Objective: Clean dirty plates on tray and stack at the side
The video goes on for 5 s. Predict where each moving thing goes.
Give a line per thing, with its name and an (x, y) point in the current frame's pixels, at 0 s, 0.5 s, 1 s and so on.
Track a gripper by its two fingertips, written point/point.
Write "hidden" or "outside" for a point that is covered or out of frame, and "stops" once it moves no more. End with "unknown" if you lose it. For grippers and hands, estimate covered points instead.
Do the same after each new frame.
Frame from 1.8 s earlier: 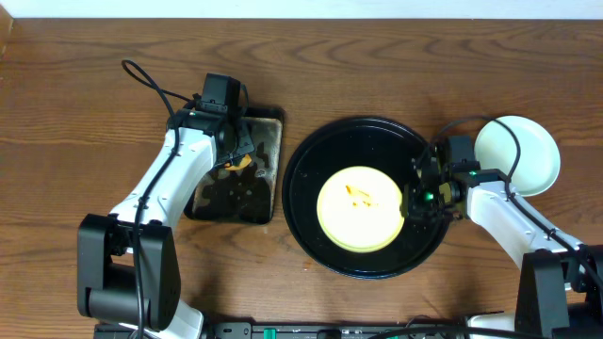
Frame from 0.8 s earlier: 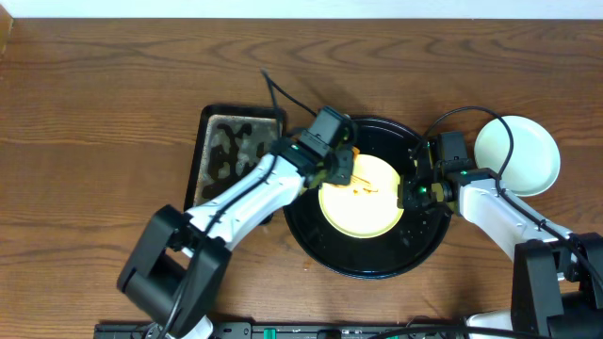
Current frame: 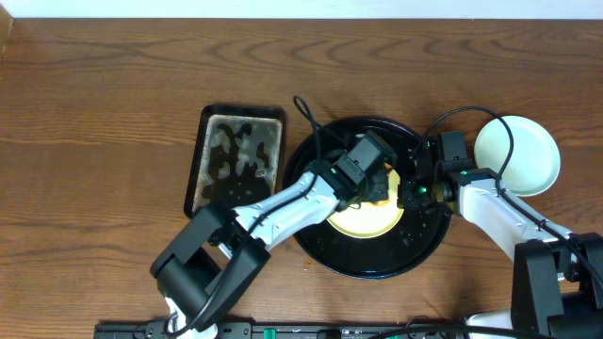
yellow plate: (362, 196) (361, 196) (360, 196) (360, 197) (360, 200) (359, 199) (353, 195) (360, 176) (378, 175) (386, 170) (390, 151)
green and orange sponge: (376, 186) (361, 186) (346, 184) (327, 176) (293, 161) (263, 153) stops
robot's left gripper: (375, 184)/(376, 184) (373, 194)/(375, 194) (336, 181)/(338, 181) (323, 172)/(325, 172) (283, 154)/(284, 154) (245, 150)/(247, 149) stops
robot's right gripper: (400, 195)/(400, 195) (400, 196)/(400, 196) (400, 197)/(400, 197) (398, 198)/(398, 198) (399, 199)/(399, 199) (399, 206)/(400, 207) (388, 187)/(388, 187) (400, 168)/(400, 168) (434, 155)/(434, 155) (424, 147)/(424, 147) (422, 142)/(422, 142)

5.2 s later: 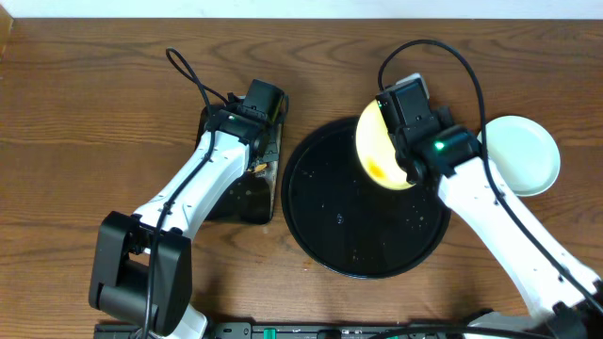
yellow plate: (392, 143) (404, 121) (409, 117) (435, 121) (501, 128) (509, 140) (517, 153) stops
green and orange sponge: (259, 154) (259, 154) (258, 155) (253, 155) (254, 149) (251, 155) (247, 162) (247, 163) (247, 160) (239, 151) (242, 151)
robot's left gripper: (246, 151)/(248, 151) (246, 151)/(247, 151) (246, 151)/(247, 151) (243, 150)/(245, 150) (246, 147)/(247, 147) (246, 160)/(247, 160) (231, 161)/(256, 159) (234, 157)/(260, 156) (248, 154)/(250, 154) (227, 144)/(253, 145) (235, 160)/(240, 160)
robot's right gripper: (430, 123)/(430, 123) (433, 101)/(433, 101) (432, 102)/(432, 102) (490, 117)/(490, 117) (561, 156)/(561, 156) (571, 169)/(571, 169) (550, 159)/(564, 174) (516, 160)/(531, 173) (511, 160)/(526, 172) stops

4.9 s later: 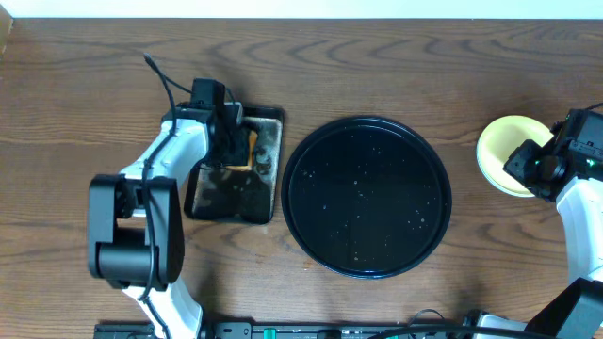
robot's left gripper: (228, 157)/(247, 157) (233, 161)/(240, 161) (208, 154)/(240, 150) (182, 189)/(221, 180) (178, 190)/(219, 179) (174, 201)/(217, 192) stops
robot's right gripper: (511, 161)/(526, 172) (511, 161)/(526, 172) (480, 153)/(502, 162) (417, 163)/(459, 161) (428, 169)/(475, 167) (443, 183)/(496, 180) (441, 198)/(492, 195) (442, 202)/(493, 199) (439, 184)/(495, 175) (439, 187)/(495, 179) (431, 197)/(484, 189)

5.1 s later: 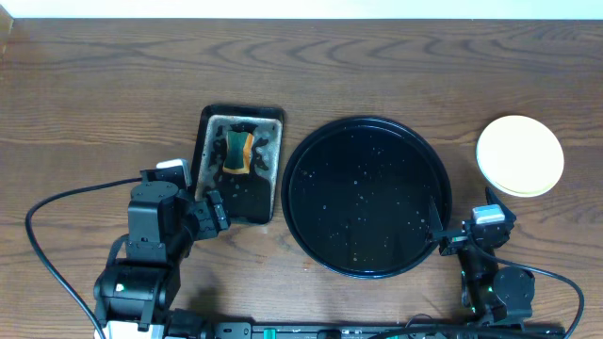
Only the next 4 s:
robot's left gripper: (176, 201)/(218, 193) (176, 201)/(218, 193) (176, 201)/(218, 193) (173, 210)/(216, 201) (173, 205)/(213, 197) (163, 189)/(206, 185) (171, 194)/(214, 193) stops

